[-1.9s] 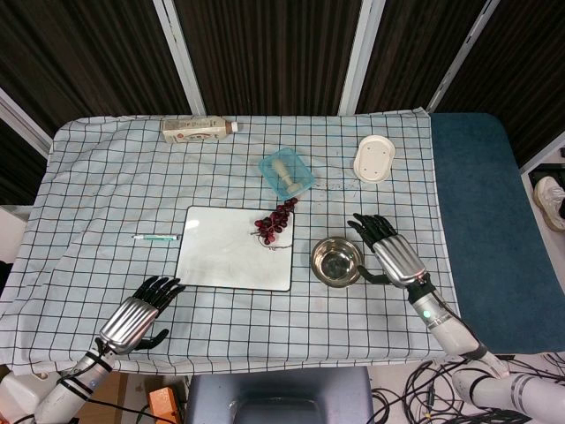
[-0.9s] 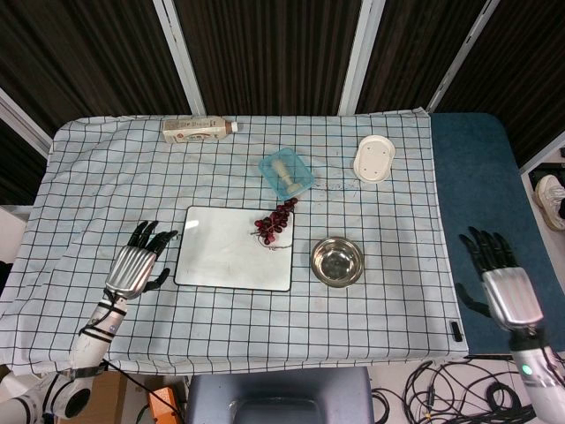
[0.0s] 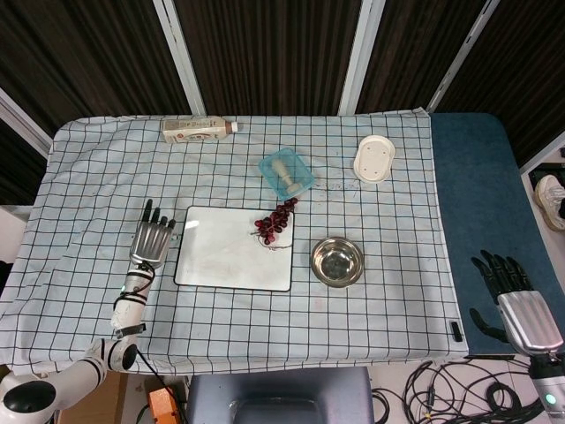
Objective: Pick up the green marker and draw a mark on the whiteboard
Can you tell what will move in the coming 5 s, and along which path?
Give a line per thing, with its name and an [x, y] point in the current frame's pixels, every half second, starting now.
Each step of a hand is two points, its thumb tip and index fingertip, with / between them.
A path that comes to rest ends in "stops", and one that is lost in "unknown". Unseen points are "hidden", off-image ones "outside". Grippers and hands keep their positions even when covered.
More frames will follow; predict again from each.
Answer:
green marker: [156, 237] [156, 237] [156, 238] [156, 237] [180, 236] [223, 252] [236, 261] [235, 261] [229, 260] [222, 259] [230, 264]
left hand: [169, 245]/[174, 221] [166, 242]/[169, 224] [163, 242]/[165, 225] [163, 240]/[165, 224] [184, 240]/[186, 224] [228, 255]/[228, 242] [241, 263]/[241, 252] [239, 264]/[239, 252] [233, 263]/[233, 252] [226, 263]/[226, 251] [234, 267]/[234, 255]
right hand: [471, 310]/[472, 258] [472, 312]/[471, 260] [473, 312]/[472, 261] [473, 312]/[472, 261] [470, 314]/[469, 262] [466, 321]/[466, 266] [461, 335]/[460, 279] [459, 334]/[458, 280] stops

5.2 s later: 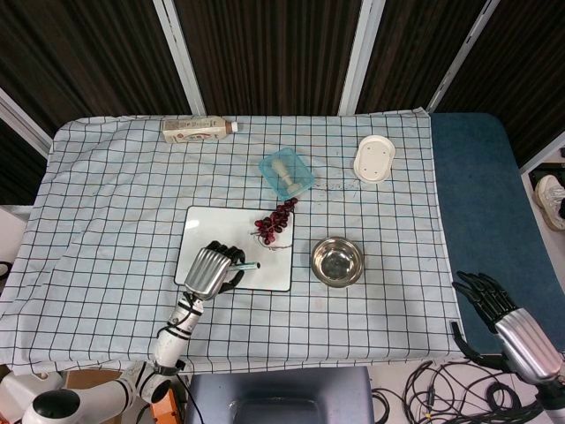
green marker: [238, 268] [244, 266] [243, 265] [240, 266] [239, 266] [229, 264] [221, 262] [192, 244] [124, 242] [132, 239] [132, 241]
left hand: [243, 270]/[243, 259] [248, 269]/[248, 257] [247, 268]/[247, 256] [244, 268]/[245, 257] [242, 269]/[243, 257] [233, 267]/[234, 256] [225, 265]/[224, 254] [197, 248]/[196, 235] [127, 246]/[126, 231] [131, 251]/[134, 230] [124, 293]/[122, 248]
right hand: [456, 335]/[453, 284] [456, 335]/[453, 284] [456, 334]/[453, 283] [456, 333]/[452, 282] [456, 333]/[451, 281] [455, 333]/[450, 281] [455, 333]/[450, 281] [455, 337]/[449, 284] [448, 338]/[441, 285] [448, 338]/[441, 284] [456, 329]/[454, 277]

